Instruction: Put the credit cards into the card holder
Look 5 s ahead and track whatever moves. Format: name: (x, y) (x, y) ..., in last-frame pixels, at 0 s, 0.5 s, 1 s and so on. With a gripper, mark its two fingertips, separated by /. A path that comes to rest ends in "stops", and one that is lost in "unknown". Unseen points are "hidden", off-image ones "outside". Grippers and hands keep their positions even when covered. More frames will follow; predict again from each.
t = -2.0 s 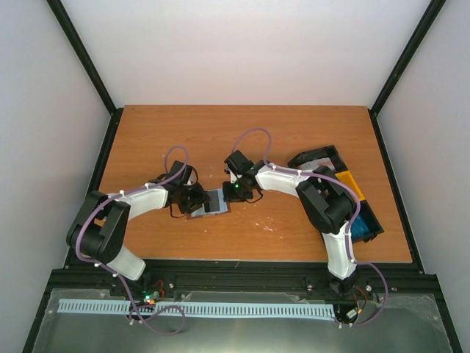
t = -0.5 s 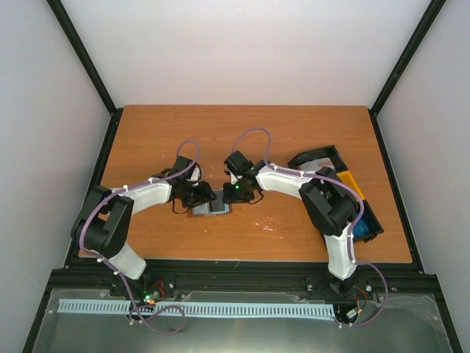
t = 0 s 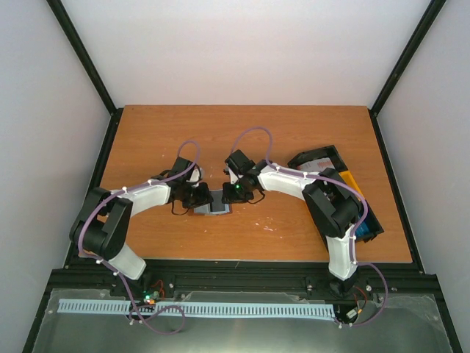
black credit card: (217, 201) (217, 201) (217, 201) (217, 201) (217, 201) (206, 201) (196, 201) stops
robot's left gripper: (211, 201)/(213, 200) (210, 203)/(211, 203) (210, 203)/(211, 203) (208, 203)/(208, 203) (208, 203)/(208, 203) (197, 194)/(198, 193) (188, 185)/(190, 185) (181, 179)/(186, 177) (186, 165)/(202, 161) (191, 155)/(210, 155) (210, 151)/(227, 150)
robot's right gripper: (223, 202)/(230, 201) (220, 202)/(227, 201) (219, 204)/(223, 204) (216, 204)/(223, 204) (218, 204)/(223, 203) (207, 204)/(214, 203) (193, 200)/(201, 199) (193, 202)/(200, 201) (259, 142)/(272, 142) (307, 156)/(321, 157) (304, 164)/(314, 164)

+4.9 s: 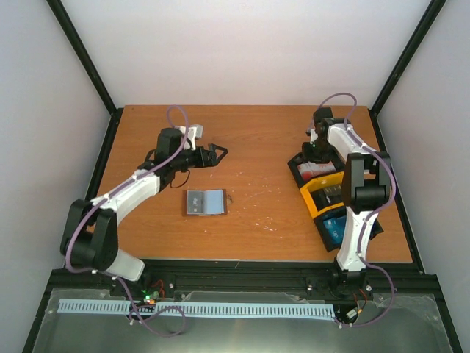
red and white credit card: (316, 168) (316, 168) (314, 169) (312, 170) (310, 171) (309, 169) (308, 166) (308, 166) (305, 165) (291, 150) (268, 144)
red and white credit card: (312, 168) (312, 168) (311, 169) (310, 170) (308, 171) (308, 169) (308, 166) (308, 166) (305, 165) (291, 150) (268, 144)
robot's left gripper: (208, 152)/(226, 151) (212, 153)/(229, 151) (212, 153)/(229, 151) (212, 153)/(229, 151) (211, 153)/(228, 151) (210, 154)/(228, 152) (210, 154)/(227, 152) (224, 157)/(241, 157) (244, 153)/(258, 152) (257, 147)/(266, 139) (263, 148)/(267, 143)
robot's right gripper: (304, 163)/(315, 163) (302, 168)/(312, 168) (302, 168)/(308, 169) (299, 166)/(304, 167) (296, 172)/(303, 173) (300, 172)/(301, 172) (306, 160)/(306, 160) (306, 161)/(306, 161) (309, 163)/(309, 163) (293, 151)/(294, 151) (272, 143)/(272, 143)

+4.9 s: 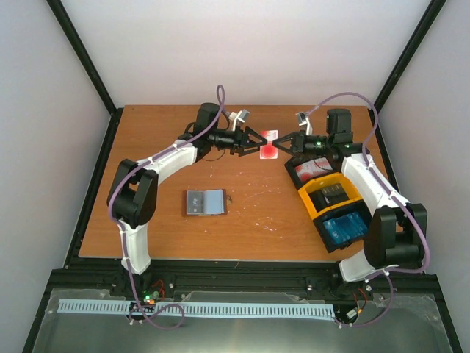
red and white credit card: (269, 145) (265, 139) (260, 138) (257, 137) (256, 136) (256, 138) (255, 139) (253, 140) (252, 138) (251, 133) (252, 128)
red and white credit card: (269, 145) (265, 139) (260, 138) (257, 137) (256, 136) (256, 138) (255, 139) (253, 140) (252, 138) (251, 133) (252, 128)
robot's left gripper: (263, 149)/(267, 143) (262, 137)/(262, 137) (257, 136)/(257, 136) (255, 135)/(255, 135) (254, 134)/(254, 134) (253, 134)/(253, 134) (253, 136)/(253, 136) (251, 137)/(251, 137) (250, 136)/(250, 136) (250, 131)/(250, 131) (252, 127)/(252, 127)
robot's right gripper: (274, 143)/(274, 144) (270, 137)/(270, 138) (271, 123)/(272, 123) (266, 122)/(267, 123) (268, 118)/(269, 119) (267, 119)/(267, 119) (266, 120)/(266, 120) (263, 123)/(264, 123) (261, 131)/(262, 131) (258, 127)/(258, 127) (256, 125)/(256, 125)

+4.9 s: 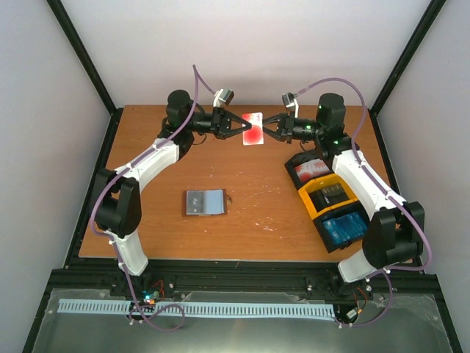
red and white credit card: (253, 129) (251, 126) (251, 128) (254, 128) (271, 120) (294, 125) (325, 143) (334, 155) (333, 161) (314, 162) (251, 179)
red and white credit card: (253, 129) (251, 126) (250, 128) (251, 129) (248, 132) (259, 138) (285, 146) (298, 158) (303, 169) (303, 171) hidden
robot's left gripper: (252, 127)/(252, 127) (250, 125)/(250, 124) (248, 127)/(248, 126) (248, 128)/(248, 126) (247, 127)/(247, 127) (247, 131)/(248, 131) (284, 143)/(284, 143) (305, 161)/(306, 160) (302, 160)/(308, 157) (270, 153)/(284, 150) (212, 179)/(223, 175)
robot's right gripper: (256, 125)/(256, 126) (255, 123)/(255, 123) (256, 124)/(256, 124) (258, 124)/(258, 124) (268, 118)/(268, 118) (305, 117)/(305, 117) (331, 140)/(331, 140) (340, 156)/(340, 157) (339, 158)/(340, 158) (318, 157)/(319, 157) (252, 174)/(252, 174)

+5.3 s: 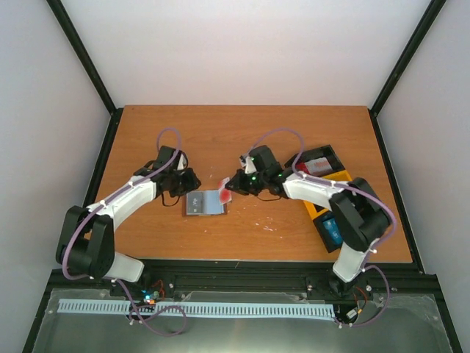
red and white credit card: (225, 191) (213, 196) (209, 199) (207, 199) (205, 201) (202, 202) stops
robot's left gripper: (195, 186)/(200, 183) (185, 207)/(191, 204) (186, 208)/(190, 206) (186, 208)/(190, 206) (187, 208)/(191, 206) stops
robot's right gripper: (226, 186)/(227, 186) (210, 193)/(210, 193) (210, 195)/(210, 195) (209, 196)/(209, 196) (207, 198)/(207, 198) (204, 200)/(205, 200) (203, 199)/(203, 200) (203, 199)/(203, 199) (206, 198)/(207, 198) (203, 199)/(204, 200) (198, 196)/(207, 200)

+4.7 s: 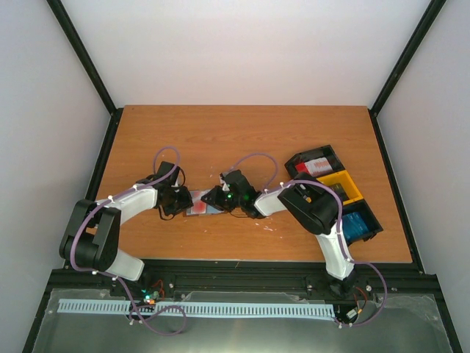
robot's left gripper: (186, 208)/(193, 205) (187, 208)/(193, 205) (188, 208)/(194, 205) (187, 208)/(194, 204) (187, 193)/(201, 188) (202, 175)/(218, 172) stops
robot's right gripper: (202, 199)/(204, 200) (199, 196)/(209, 200) (201, 201)/(207, 203) (196, 198)/(203, 200) (251, 150)/(264, 154) (330, 177)/(352, 188) (319, 192)/(332, 196) (316, 193)/(327, 197) (313, 191)/(320, 193) (309, 188)/(314, 190) (303, 191)/(309, 194)

